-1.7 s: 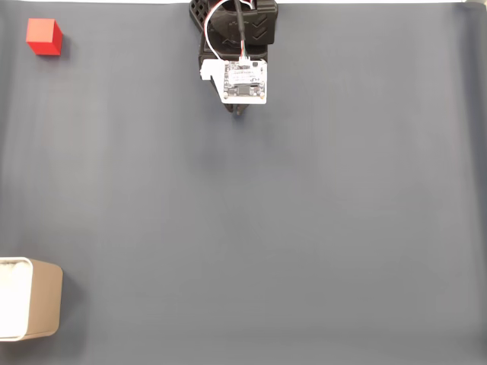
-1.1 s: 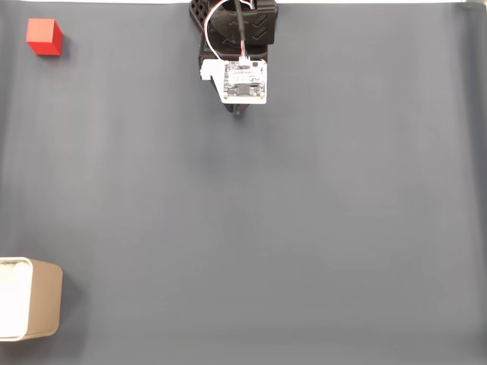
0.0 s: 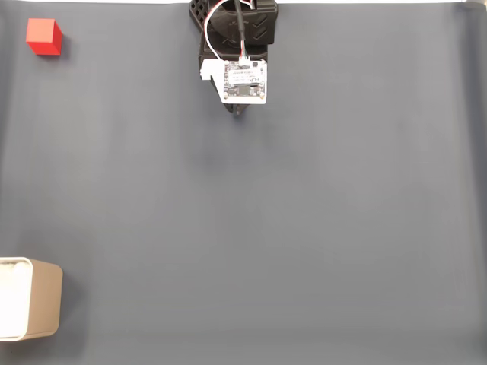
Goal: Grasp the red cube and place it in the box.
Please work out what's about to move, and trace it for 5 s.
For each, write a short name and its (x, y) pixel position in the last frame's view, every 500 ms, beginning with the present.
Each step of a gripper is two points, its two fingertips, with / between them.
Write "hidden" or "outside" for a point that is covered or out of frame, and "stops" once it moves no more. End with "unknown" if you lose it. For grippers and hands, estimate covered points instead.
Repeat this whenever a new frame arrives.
black robot gripper: (231, 112)/(238, 114) (231, 113)/(238, 115) (232, 119)/(238, 122) (229, 130)/(238, 132) (211, 126)/(219, 129) (161, 119)/(167, 125) (111, 75)/(115, 81) (62, 31)/(63, 36) (55, 0)/(53, 4) outside (49, 0)/(42, 25)

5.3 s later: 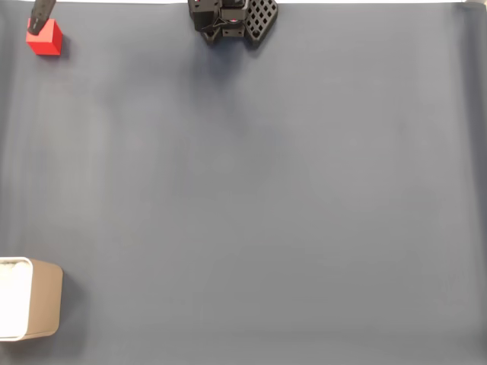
black robot gripper: (43, 0)/(32, 33) (47, 0)/(30, 46) (43, 0)/(24, 47) (50, 8)/(34, 55) (57, 16)/(44, 63) (63, 23)/(51, 70) (61, 25)/(49, 73) (59, 27)/(48, 75) (59, 28)/(48, 77) (57, 29)/(44, 77) (54, 30)/(40, 74)

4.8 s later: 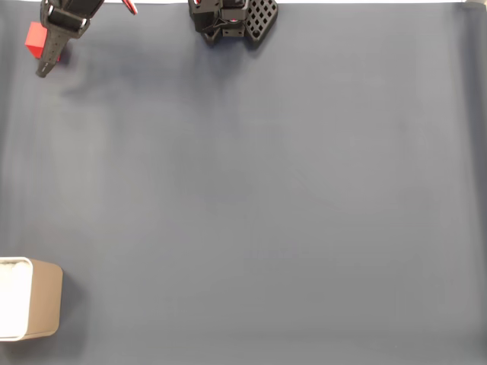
red cube: (43, 41) (44, 43) (45, 45) (46, 47) (32, 48) (16, 54) (6, 84) (7, 132) (4, 174) (1, 216) (0, 243)
black robot gripper: (55, 30)/(40, 77) (53, 32)/(40, 71) (51, 34)/(40, 65) (49, 36)/(40, 59) (34, 34)/(27, 60) (16, 39)/(12, 67) (1, 69)/(5, 97) (0, 118)/(9, 146) (0, 161)/(5, 189) (0, 203)/(1, 232) (0, 229)/(0, 258)

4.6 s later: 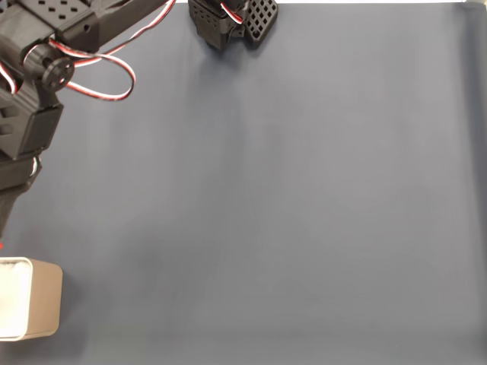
red cube: (0, 224) (0, 248) (0, 271) (0, 285) hidden hidden (12, 303) stops
black robot gripper: (0, 211)/(0, 240) (0, 234)/(0, 263) (0, 256)/(0, 285) (0, 268)/(0, 296) (0, 264)/(0, 292) (0, 261)/(0, 294) (0, 262)/(1, 318) (0, 262)/(1, 323) (0, 261)/(0, 318) (0, 260)/(0, 292) (0, 256)/(0, 268)

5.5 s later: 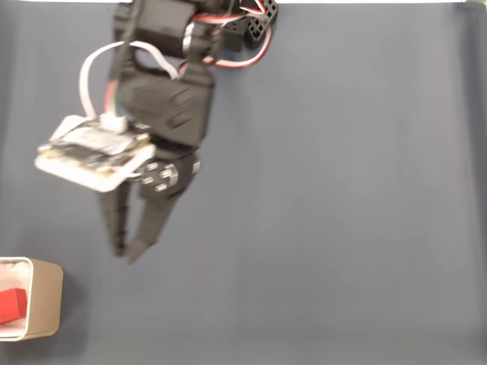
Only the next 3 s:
black robot gripper: (120, 255)/(129, 264) (199, 205)/(209, 209) (217, 167)/(227, 170) (228, 140)/(237, 142) (233, 127)/(241, 129) (232, 118)/(240, 120) (233, 114)/(240, 116)

